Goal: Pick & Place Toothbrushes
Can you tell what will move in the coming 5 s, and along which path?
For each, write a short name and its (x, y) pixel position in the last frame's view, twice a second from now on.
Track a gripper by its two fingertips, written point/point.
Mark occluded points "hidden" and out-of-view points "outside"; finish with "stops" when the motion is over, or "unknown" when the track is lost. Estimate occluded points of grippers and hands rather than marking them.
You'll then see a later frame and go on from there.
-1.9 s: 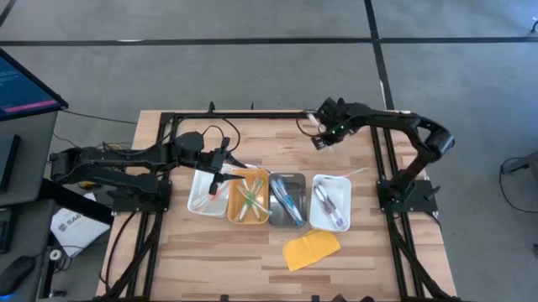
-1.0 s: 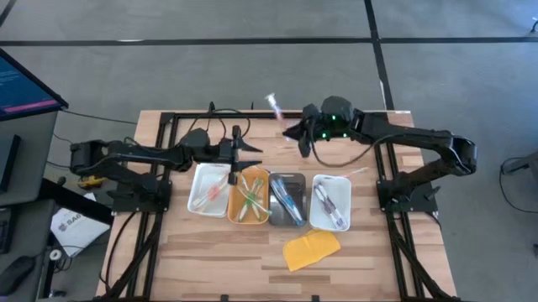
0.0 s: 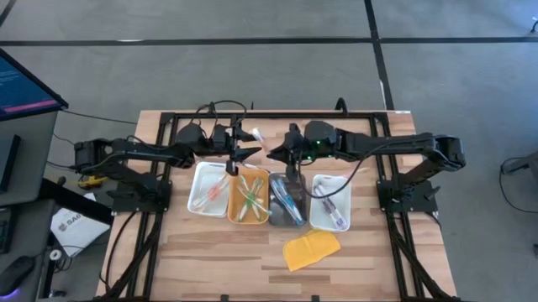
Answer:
wrapped orange toothbrush: (264, 147) (262, 147) (259, 146) (257, 146) (256, 147) (248, 149) (230, 149) (218, 173) (213, 183) stops
robot's left gripper: (263, 139)/(262, 148) (263, 139)/(263, 148) (263, 139)/(263, 148) (263, 140)/(263, 149) (263, 148)/(263, 149) (256, 144)/(256, 144) (231, 152)/(232, 152) (217, 176)/(218, 177) (215, 190)/(215, 190) (211, 191)/(212, 192) (210, 189)/(216, 193)
robot's right gripper: (267, 156)/(267, 155) (266, 153)/(266, 152) (263, 149)/(263, 148) (257, 155)/(257, 154) (257, 153)/(258, 149) (263, 165)/(265, 144) (281, 156)/(286, 137) (291, 156)/(296, 139) (292, 156)/(298, 139) (293, 159)/(299, 142) (294, 156)/(302, 141)

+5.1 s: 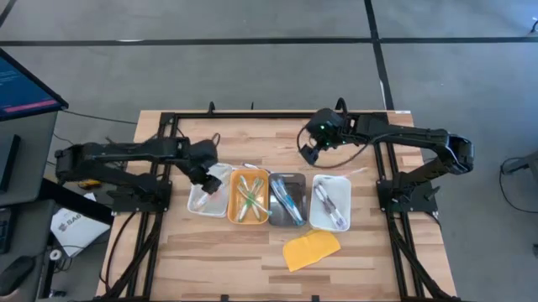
wrapped orange toothbrush: (347, 174) (347, 174) (347, 174) (347, 174) (347, 174) (347, 174) (347, 174) (347, 173) (346, 169) (346, 167) (346, 162)
robot's left gripper: (210, 186)/(216, 191) (213, 168)/(217, 173) (227, 178)/(230, 184) (236, 192)/(238, 199) (236, 194)/(238, 201) (237, 192)/(238, 200) (237, 193)/(237, 203) stops
robot's right gripper: (298, 152)/(309, 138) (329, 151)/(343, 140) (352, 169)/(362, 153) (353, 177)/(361, 160) (352, 182)/(360, 166) (355, 176)/(373, 170) (350, 179)/(366, 179) (347, 183)/(363, 184) (341, 173)/(356, 176) (343, 172)/(350, 172) (348, 164)/(349, 164)

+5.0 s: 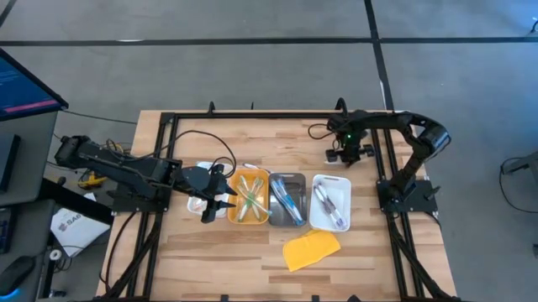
wrapped orange toothbrush: (346, 162) (343, 148) (340, 144) (340, 144) (340, 144) (337, 143) (323, 135) (308, 131) (290, 142) (272, 154) (270, 160)
robot's left gripper: (237, 195)/(236, 205) (237, 195)/(236, 205) (238, 198)/(236, 208) (239, 198)/(238, 208) (239, 202)/(236, 212) (238, 204)/(236, 215) (238, 204)/(236, 214) (238, 203)/(236, 213) (241, 178)/(241, 188) (240, 170)/(237, 180) (245, 154)/(243, 164)
robot's right gripper: (348, 164)/(349, 164) (337, 147)/(337, 147) (339, 144)/(342, 144) (329, 143)/(342, 146) (331, 140)/(345, 145) (328, 149)/(341, 152) (328, 145)/(329, 145) (314, 128)/(314, 128) (303, 118)/(303, 118) (277, 160)/(277, 160) (274, 168)/(274, 168)

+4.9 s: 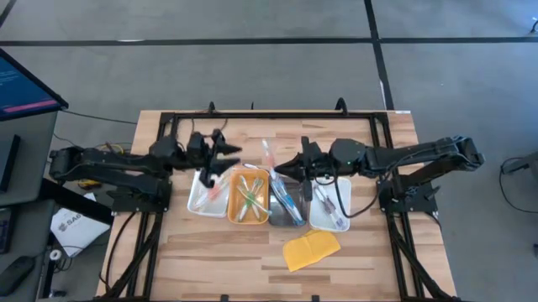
wrapped orange toothbrush: (271, 163) (266, 149) (264, 154) (261, 154) (259, 154) (258, 151) (253, 154) (238, 167) (220, 182) (209, 192) (209, 192)
robot's left gripper: (243, 149)/(241, 159) (263, 156)/(261, 168) (265, 151)/(263, 167) (264, 142)/(265, 158) (264, 141)/(265, 156) (265, 146)/(265, 154) (263, 152)/(263, 152) (230, 155)/(230, 155) (217, 185)/(217, 185) (209, 194)/(209, 194) (208, 187)/(210, 189)
robot's right gripper: (275, 168)/(275, 168) (270, 159)/(270, 159) (269, 159)/(269, 159) (269, 159)/(269, 159) (262, 159)/(262, 159) (262, 159)/(262, 159) (261, 161)/(262, 155) (270, 163)/(273, 147) (285, 162)/(289, 146) stops

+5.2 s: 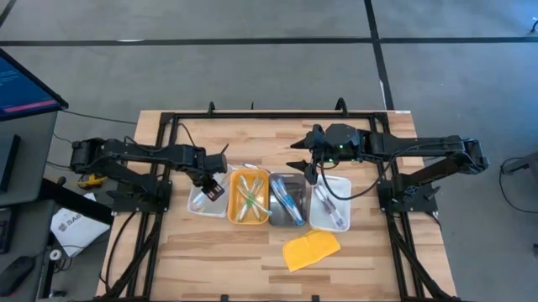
wrapped orange toothbrush: (214, 185) (214, 185) (214, 185) (214, 185) (214, 185) (214, 185) (214, 186) (214, 190) (210, 200) (206, 210) (206, 210)
wrapped orange toothbrush: (209, 192) (209, 192) (209, 192) (209, 192) (209, 192) (209, 192) (209, 193) (208, 195) (206, 206) (202, 215) (202, 215)
white tray: (210, 190) (210, 190) (210, 190) (210, 190) (210, 190) (210, 190) (210, 190) (209, 191) (207, 200) (203, 210) (203, 210)
robot's left gripper: (208, 185)/(211, 189) (207, 190)/(213, 196) (218, 168)/(220, 178) (227, 138)/(231, 148) (228, 137)/(232, 146) (226, 142)/(228, 147) (224, 151)/(224, 151) (225, 161)/(225, 161) (228, 170)/(228, 170) (230, 182)/(230, 182) (231, 158)/(231, 158)
robot's right gripper: (286, 164)/(290, 148) (290, 156)/(295, 140) (300, 143)/(305, 127) (302, 127)/(306, 112) (297, 134)/(301, 123) (289, 144)/(293, 135) (276, 149)/(276, 149) (267, 163)/(267, 163) (265, 173)/(265, 173) (266, 182)/(266, 182) (268, 162)/(268, 162)

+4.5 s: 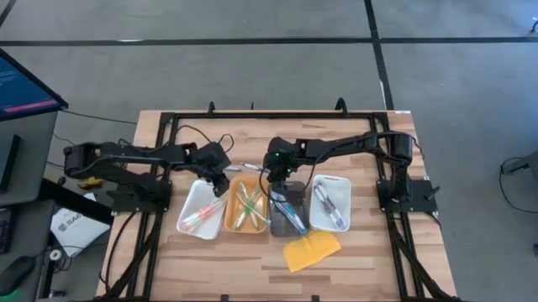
robot's left gripper: (230, 182)/(230, 182) (231, 158)/(231, 158) (235, 158)/(235, 158) (238, 161)/(238, 161) (238, 161)/(238, 161) (236, 157)/(236, 157) (232, 152)/(232, 152) (224, 150)/(224, 150) (221, 158)/(223, 162) (225, 157)/(227, 166) (225, 165)/(226, 175)
robot's right gripper: (266, 182)/(266, 182) (268, 162)/(268, 162) (273, 163)/(273, 163) (274, 158)/(274, 158) (274, 159)/(274, 159) (272, 148)/(272, 148) (283, 121)/(283, 121) (284, 127)/(284, 127) (283, 123)/(285, 121) (275, 127)/(280, 122) (275, 126)/(281, 121)

